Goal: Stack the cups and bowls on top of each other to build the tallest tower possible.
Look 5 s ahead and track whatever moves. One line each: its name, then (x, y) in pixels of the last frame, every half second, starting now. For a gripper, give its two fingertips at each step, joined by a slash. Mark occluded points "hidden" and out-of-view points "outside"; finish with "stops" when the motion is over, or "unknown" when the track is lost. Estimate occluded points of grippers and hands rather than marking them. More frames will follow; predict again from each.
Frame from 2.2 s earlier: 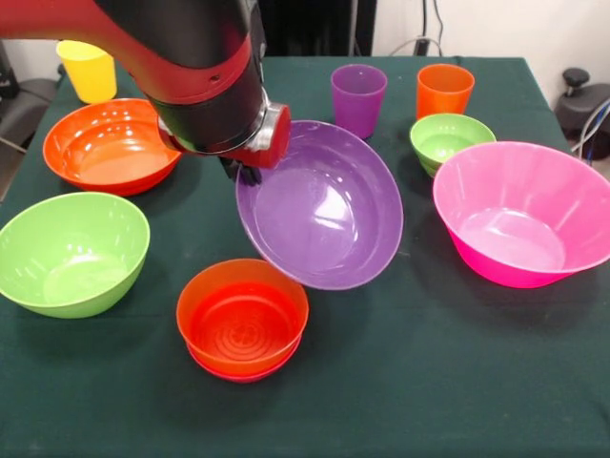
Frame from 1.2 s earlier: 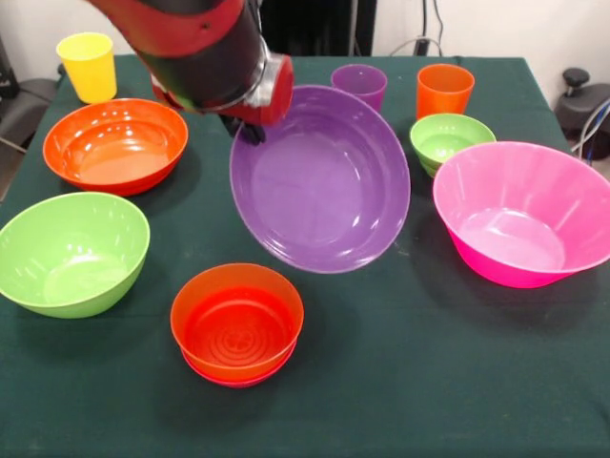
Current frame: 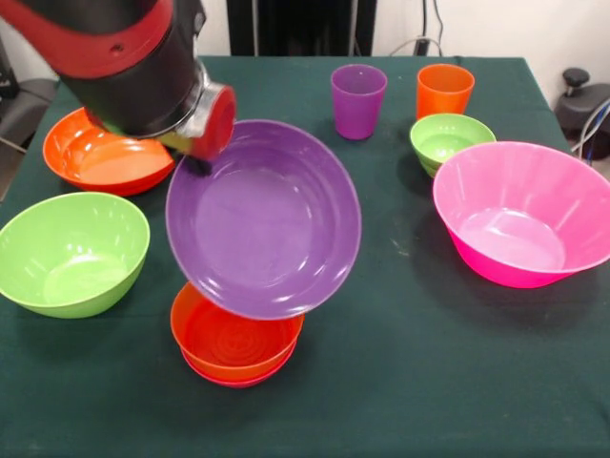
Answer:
purple shallow bowl: (263, 219) (250, 233) (256, 235) (263, 232) (263, 235) (260, 240) (251, 242) (240, 237) (224, 247) (211, 277) (226, 291)
translucent orange bowl: (237, 323) (245, 314) (248, 296) (251, 291) (250, 296) (247, 309) (243, 324) (243, 324) (243, 324) (238, 326) (231, 328)
small pink bowl: (237, 340) (242, 335) (246, 328) (249, 326) (248, 328) (246, 334) (242, 342) (242, 342) (242, 342) (238, 343) (232, 344)
black two-finger gripper: (192, 172)/(205, 174) (173, 198)/(186, 200) (174, 214)/(187, 214) (181, 212)/(194, 213) (182, 212)/(196, 213) (182, 207)/(196, 209) (176, 199)/(191, 201) (163, 193)/(178, 195) (146, 201)/(162, 203) (129, 231)/(148, 232) (142, 246)/(160, 247)

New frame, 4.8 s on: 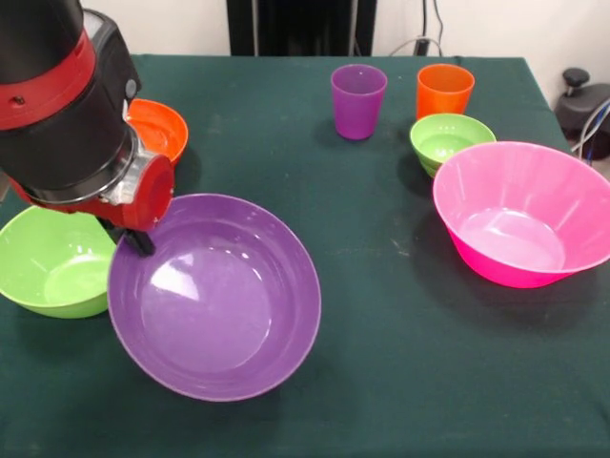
purple shallow bowl: (213, 297) (244, 283) (248, 255) (236, 271) (248, 274) (259, 275) (256, 280) (241, 277) (236, 270) stops
black two-finger gripper: (131, 252)/(149, 253) (159, 238)/(178, 239) (165, 213)/(185, 213) (158, 231)/(177, 231) (165, 246)/(184, 246) (173, 251)/(193, 252) (175, 246)/(194, 246) (160, 244)/(179, 244) (152, 245)/(172, 245) (136, 245)/(173, 249) (108, 249)/(159, 256)

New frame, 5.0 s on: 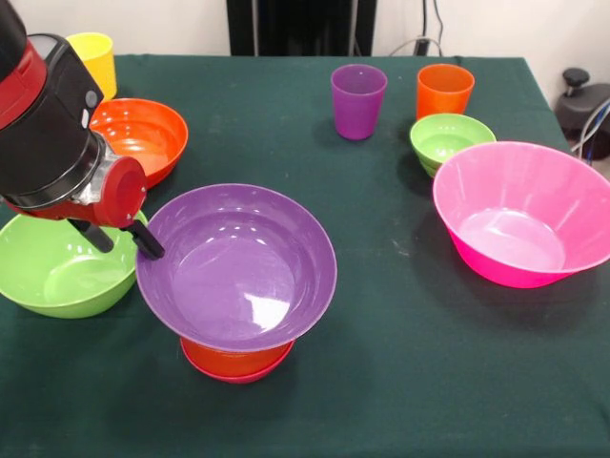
purple shallow bowl: (236, 267) (236, 267) (236, 267) (234, 266) (226, 261) (187, 242) (219, 212) (226, 207) stops
translucent orange bowl: (237, 319) (237, 319) (237, 318) (235, 318) (234, 313) (215, 289) (249, 248) (281, 244) (293, 242) stops
small pink bowl: (237, 336) (237, 336) (237, 336) (236, 335) (234, 330) (228, 314) (254, 281) (289, 275) (301, 271) stops
black two-finger gripper: (108, 249)/(159, 256) (108, 249)/(159, 256) (107, 249)/(158, 255) (104, 248)/(155, 255) (92, 248)/(144, 255) (50, 248)/(100, 259) (13, 267)/(65, 278) (5, 269)/(56, 280) (0, 277)/(49, 287) (33, 279)/(85, 284) (102, 250)/(156, 246)

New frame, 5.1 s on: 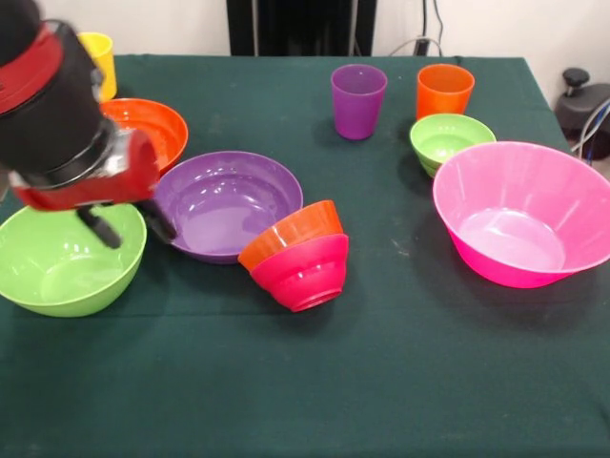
black two-finger gripper: (115, 244)/(171, 239) (214, 212)/(270, 208) (250, 185)/(305, 181) (230, 188)/(283, 187) (251, 190)/(305, 189) (275, 199)/(329, 197) (289, 212)/(342, 210) (292, 221)/(343, 220) (286, 222)/(335, 221) (287, 227)/(337, 226) (295, 239)/(347, 239)

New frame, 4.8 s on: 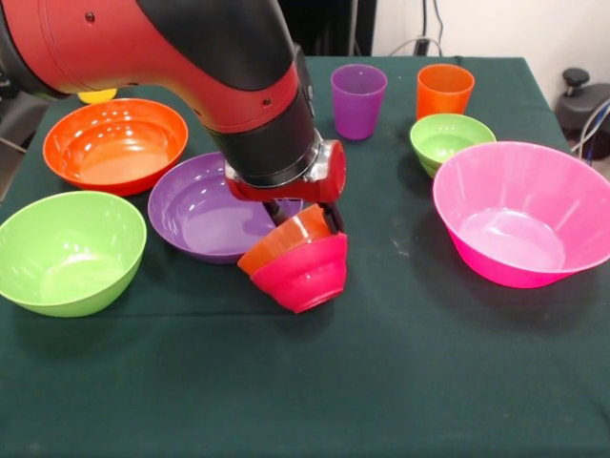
purple shallow bowl: (226, 207) (224, 203) (226, 198) (223, 197) (221, 194) (221, 192) (219, 189) stops
translucent orange bowl: (291, 246) (305, 252) (319, 252) (313, 255) (300, 258) (287, 262) (276, 266) (265, 269) (238, 280) (207, 295) (194, 291)
small pink bowl: (301, 272) (311, 278) (317, 281) (310, 283) (295, 286) (283, 292) (272, 296) (262, 299) (237, 312) (212, 325) (196, 323)
black two-finger gripper: (289, 233)/(340, 232) (306, 251)/(359, 251) (325, 272)/(378, 273) (319, 278)/(371, 279) (305, 284)/(357, 285) (296, 291)/(348, 292) (287, 295)/(339, 296) (279, 298)/(330, 298) (264, 305)/(305, 308) (260, 302)/(277, 304) (247, 302)/(263, 304)

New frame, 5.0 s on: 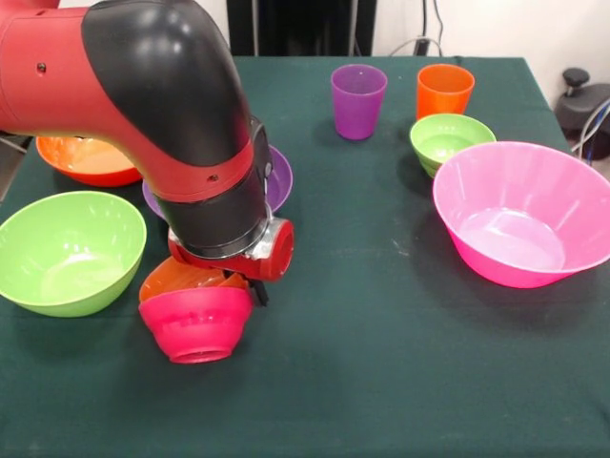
translucent orange bowl: (194, 291) (186, 295) (215, 269) (268, 218) (311, 199) (323, 209) (313, 213) (294, 218) (286, 225) (289, 232) (279, 237)
small pink bowl: (196, 323) (187, 325) (220, 302) (275, 250) (317, 232) (328, 243) (314, 248) (290, 251) (271, 254) (267, 259) (264, 268)
black two-finger gripper: (247, 302)/(263, 304) (239, 309)/(255, 312) (267, 277)/(283, 279) (321, 222)/(335, 224) (357, 205)/(370, 209) (362, 219)/(374, 226) (344, 233)/(355, 241) (320, 243)/(331, 252) (303, 255)/(314, 264) (296, 267)/(307, 275) (298, 278)/(309, 286)

